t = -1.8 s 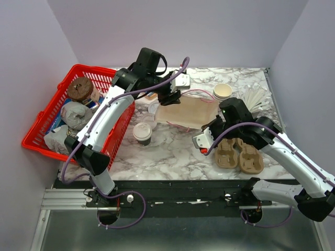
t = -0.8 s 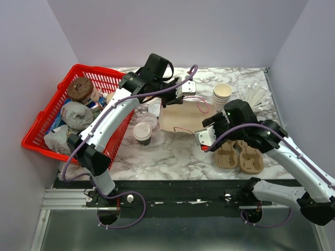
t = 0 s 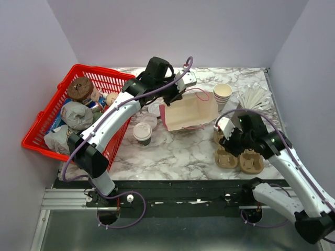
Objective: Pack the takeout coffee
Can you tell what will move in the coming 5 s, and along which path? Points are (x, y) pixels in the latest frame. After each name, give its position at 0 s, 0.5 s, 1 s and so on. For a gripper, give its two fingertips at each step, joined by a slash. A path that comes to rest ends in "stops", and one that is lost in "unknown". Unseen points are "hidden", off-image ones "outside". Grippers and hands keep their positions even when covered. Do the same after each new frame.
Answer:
robot's left gripper: (182, 98)/(182, 98) (179, 100)/(179, 100) (179, 100)/(179, 100) (177, 98)/(177, 98) stops
robot's right gripper: (226, 150)/(230, 141) (223, 141)/(228, 139) (220, 144)/(229, 143) (223, 146)/(230, 146) (222, 147)/(231, 147) (221, 148)/(230, 147) (221, 146)/(229, 146) (220, 144)/(228, 144) (220, 146)/(229, 146) (219, 146)/(229, 146) (219, 148)/(228, 148)

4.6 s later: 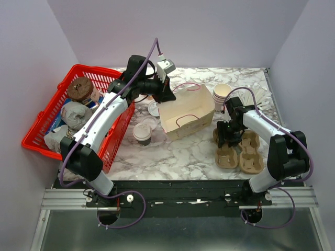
paper bag with pink handles: (186, 112) (186, 112) (186, 112) (186, 112) (186, 111) (184, 112) (184, 113) (186, 113) (188, 119) (187, 121) (185, 123)
brown pulp cup carrier: (225, 148) (224, 150) (223, 151) (223, 151) (223, 149) (226, 126) (220, 101) (204, 88) (190, 106) (187, 115) (187, 118)
robot's left gripper: (176, 98)/(176, 98) (176, 97)/(176, 97) (176, 97)/(176, 97) (175, 97)/(175, 97) (175, 97)/(175, 97) (173, 98)/(173, 98) (175, 94)/(175, 94) (180, 96)/(180, 96) (183, 101)/(183, 101) (182, 103)/(182, 103) (183, 110)/(183, 110)
robot's right gripper: (219, 146)/(229, 146) (219, 148)/(228, 148) (218, 149)/(227, 148) (219, 149)/(227, 149) (220, 150)/(226, 149) (221, 130)/(227, 128) (224, 95)/(230, 92) (209, 94)/(211, 86) (193, 108)/(193, 100) (193, 119)/(191, 111) (190, 123)/(189, 115)

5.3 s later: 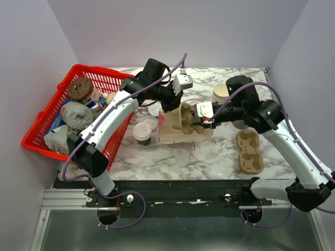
paper bag with pink handles: (185, 125) (187, 124) (189, 126) (192, 132) stops
brown pulp cup carrier: (188, 119) (184, 119) (189, 127) (193, 128) (197, 130) (197, 129) (196, 129) (195, 131) (195, 131) (195, 132) (193, 133)
robot's right gripper: (193, 123)/(191, 115) (190, 123)/(189, 115) (195, 128)/(192, 121) (192, 124)/(189, 118) (198, 129)/(195, 123) (196, 129)/(193, 124) (195, 131)/(192, 125) (193, 133)/(190, 127) (195, 132)/(192, 126) (197, 134)/(193, 124) (196, 131)/(193, 119)

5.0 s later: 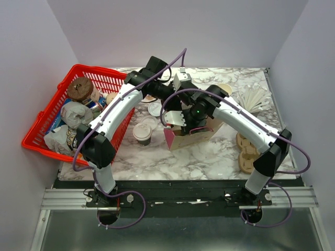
paper bag with pink handles: (192, 130) (194, 127) (193, 136) (193, 134) (194, 126) (189, 122) (188, 120) (190, 119) (187, 113) (183, 124) (183, 123)
robot's left gripper: (182, 110)/(183, 113) (184, 109)/(184, 109) (186, 115)/(186, 115) (185, 128)/(185, 128) (186, 99)/(186, 99) (182, 99)/(188, 110) (188, 89)/(192, 98) (190, 92)/(190, 92) (192, 74)/(192, 74) (184, 82)/(191, 94) (176, 74)/(182, 90)
robot's right gripper: (197, 132)/(194, 120) (198, 109)/(204, 85) (222, 78)/(245, 64) (224, 83)/(246, 70) (219, 91)/(238, 71) (208, 119)/(216, 97) (199, 122)/(199, 110) (197, 109)/(197, 109) (200, 94)/(200, 94) (199, 124)/(200, 104) (203, 112)/(210, 88)

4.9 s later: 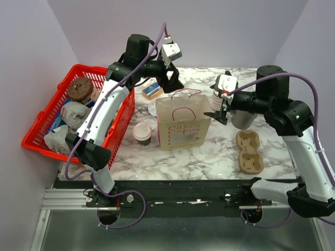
paper bag with pink handles: (183, 123) (183, 124) (186, 127) (191, 136) (189, 138) (188, 127) (192, 122) (187, 119) (179, 122) (179, 124) (182, 113)
brown pulp cup carrier: hidden hidden (184, 131) (187, 134) (186, 135) (186, 121) (188, 128) (189, 132) hidden hidden hidden
robot's left gripper: (176, 70)/(183, 86) (177, 97)/(177, 99) (184, 107)/(184, 107) (190, 120)/(190, 120) (184, 127)/(184, 127) (186, 105)/(186, 105) (190, 92)/(190, 92) (187, 83)/(195, 96) (170, 60)/(181, 77) (161, 96)/(164, 116) (172, 119)/(172, 119)
robot's right gripper: (204, 112)/(210, 87) (202, 109)/(210, 87) (211, 98)/(223, 78) (228, 90)/(248, 74) (225, 94)/(243, 79) (224, 88)/(244, 72) (231, 78)/(253, 62) (233, 81)/(254, 66) (215, 92)/(230, 74) (194, 105)/(199, 90) (195, 100)/(195, 100)

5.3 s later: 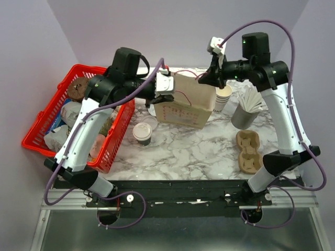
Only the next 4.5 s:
paper bag with pink handles: (185, 102) (186, 96) (182, 136) (181, 133) (177, 140) (174, 145) (181, 141) (197, 130) (191, 133) (196, 128)
robot's left gripper: (174, 100)/(174, 100) (176, 88)/(176, 88) (174, 87)/(179, 106) (159, 74)/(170, 95) (152, 76)/(165, 95) (152, 77)/(165, 94) (152, 78)/(164, 95) (152, 83)/(164, 100) (152, 86)/(163, 103) (145, 100)/(155, 115)
robot's right gripper: (198, 81)/(198, 81) (204, 72)/(204, 72) (198, 95)/(207, 80) (194, 104)/(202, 90) (194, 133)/(197, 112) (192, 123)/(197, 104) (189, 116)/(189, 116) (205, 119)/(205, 119) (207, 117)/(207, 117) (217, 114)/(217, 114)

